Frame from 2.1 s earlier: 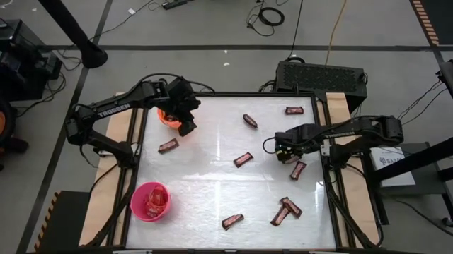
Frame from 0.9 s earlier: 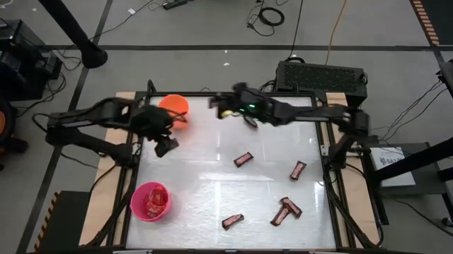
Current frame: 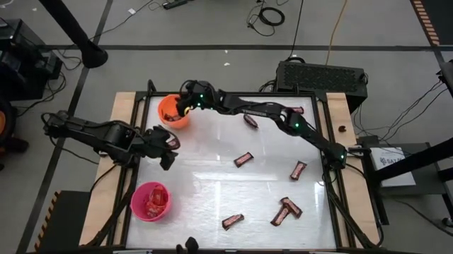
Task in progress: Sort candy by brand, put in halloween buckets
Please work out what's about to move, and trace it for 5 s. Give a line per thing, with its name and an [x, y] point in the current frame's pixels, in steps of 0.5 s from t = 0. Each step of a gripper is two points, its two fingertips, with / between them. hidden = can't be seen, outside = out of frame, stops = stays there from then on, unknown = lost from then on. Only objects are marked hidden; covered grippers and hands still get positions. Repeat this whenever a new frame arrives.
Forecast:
brown candy bar: [291, 207] [291, 207] [291, 207] [291, 207] [291, 207] [292, 207] [286, 203] [239, 167] [212, 141] [192, 119] [180, 110]
robot's left gripper: [172, 147]/[178, 154] [173, 144]/[178, 152] [183, 126]/[186, 136] [198, 126]/[200, 136] [207, 130]/[208, 139] [207, 130]/[208, 139] [207, 130]/[208, 139] [198, 135]/[200, 144] [180, 137]/[184, 145] stops
robot's right gripper: [175, 99]/[179, 96] [182, 105]/[186, 101] [236, 137]/[240, 130] [267, 183]/[268, 173] [284, 211]/[290, 205] [288, 203]/[294, 197] [286, 199]/[288, 196] [243, 169]/[244, 169] [197, 95]/[197, 95] [173, 101]/[174, 100] [179, 102]/[182, 99]

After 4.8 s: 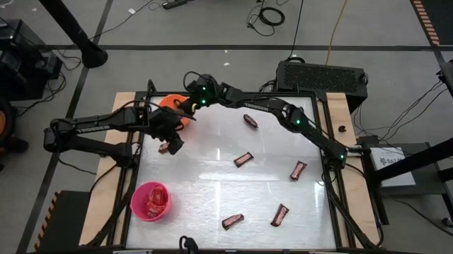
brown candy bar: [251, 121] [251, 121] [251, 121] [253, 120] [255, 119] [256, 118] [257, 119] [257, 120] [244, 126] [214, 131] [189, 121]
robot's left gripper: [178, 135]/[183, 143] [179, 135]/[183, 143] [180, 134]/[184, 142] [181, 133]/[185, 141] [184, 132]/[189, 139] [184, 132]/[189, 139] [184, 132]/[189, 139] [184, 132]/[189, 139] [184, 131]/[189, 139] [182, 124]/[185, 131] [157, 98]/[159, 104]
robot's right gripper: [177, 106]/[179, 104] [206, 93]/[209, 89] [256, 102]/[261, 96] [246, 127]/[250, 121] [248, 130]/[254, 122] [248, 117]/[254, 108] [253, 117]/[260, 110] [249, 125]/[257, 117] [245, 130]/[247, 127] [212, 130]/[213, 129] [171, 109]/[172, 108]

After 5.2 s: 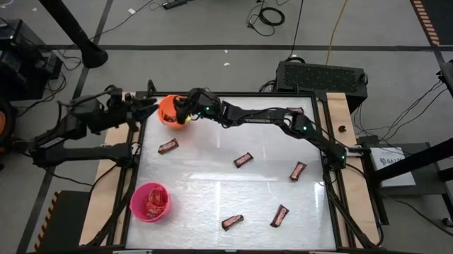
brown candy bar: [168, 146] [168, 146] [168, 146] [168, 146] [168, 146] [169, 147] [170, 148] [170, 149] [170, 135] [170, 118] [170, 110]
robot's left gripper: [158, 99]/[160, 105] [168, 105]/[170, 111] [169, 116]/[171, 123] [176, 139]/[179, 146] [176, 140]/[180, 149] [171, 141]/[175, 149] [171, 144]/[174, 153] [174, 147]/[175, 149] [187, 139]/[188, 141] [174, 104]/[176, 105] [170, 98]/[176, 100]
robot's right gripper: [174, 100]/[175, 99] [175, 106]/[178, 103] [176, 104]/[181, 99] [219, 117]/[223, 111] [237, 135]/[241, 126] [237, 143]/[240, 133] [236, 143]/[240, 133] [234, 148]/[238, 138] [230, 152]/[233, 142] [222, 153]/[225, 143] [243, 154]/[246, 144]

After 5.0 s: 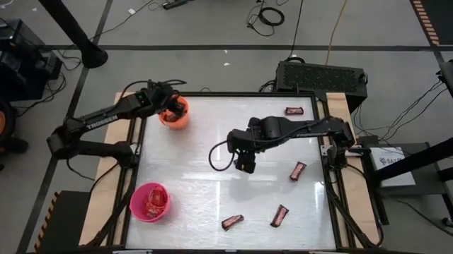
brown candy bar: [243, 159] hidden [243, 159] [243, 159] [243, 159] [238, 159] [204, 136] [177, 117] [175, 113] [175, 112] hidden
robot's left gripper: [170, 98]/[176, 100] [181, 102]/[189, 106] [226, 139]/[229, 148] [237, 158]/[238, 167] [236, 159]/[237, 166] [233, 162]/[233, 162] [214, 124]/[214, 124] [173, 110]/[173, 110] [172, 113]/[172, 113] [171, 119]/[173, 120] [173, 122]/[178, 127]
robot's right gripper: [243, 154]/[246, 144] [254, 166]/[257, 155] [258, 170]/[261, 159] [259, 177]/[263, 166] [261, 183]/[265, 171] [259, 178]/[263, 167] [251, 169]/[254, 158] [255, 135]/[258, 125] [280, 98]/[286, 91] [292, 107]/[299, 102] [295, 108]/[303, 105]

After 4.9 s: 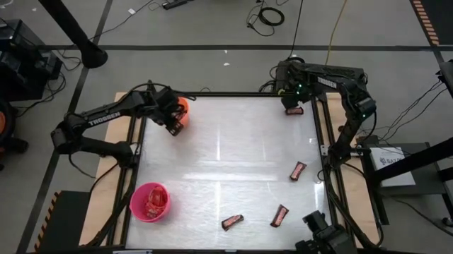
brown candy bar: [294, 111] [293, 111] [292, 112] [270, 105] [235, 125] [225, 137] [225, 139] [225, 138] [223, 138] [189, 124] [175, 117]
robot's left gripper: [172, 121]/[177, 125] [174, 122]/[179, 127] [174, 121]/[179, 126] [189, 133]/[191, 139] [208, 138]/[209, 144] [212, 135]/[215, 140] [216, 138]/[219, 144] [219, 134]/[221, 140] [218, 141]/[218, 141] [185, 115]/[185, 115] [161, 106]/[161, 106]
robot's right gripper: [294, 107]/[302, 104] [296, 110]/[302, 108] [295, 113]/[296, 112] [275, 106]/[275, 106] [237, 125]/[237, 125] [231, 137]/[231, 137] [231, 139]/[231, 139] [231, 141]/[231, 141] [232, 141]/[233, 141] [237, 145]/[239, 144] [237, 145]/[239, 144]

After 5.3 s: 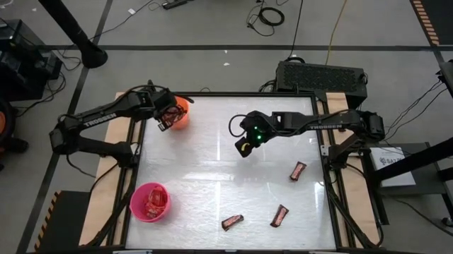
brown candy bar: [280, 215] [280, 215] [280, 215] [280, 215] [280, 215] [280, 215] [280, 215] [269, 206] [247, 189] [238, 179] [232, 174]
robot's left gripper: [161, 107]/[162, 108] [164, 106]/[167, 112] [202, 134]/[202, 140] [211, 141]/[210, 148] [218, 146]/[216, 152] [220, 145]/[218, 152] [221, 145]/[219, 151] [221, 145]/[219, 151] [222, 153]/[222, 158] [221, 164]/[222, 168] [227, 159]/[228, 164]
robot's right gripper: [237, 148]/[238, 147] [238, 158]/[240, 157] [271, 187]/[273, 185] [275, 208]/[281, 205] [281, 217]/[291, 212] [279, 214]/[290, 210] [277, 214]/[287, 211] [272, 201]/[272, 201] [242, 176]/[242, 176] [230, 165]/[230, 164] [230, 167]/[230, 167]

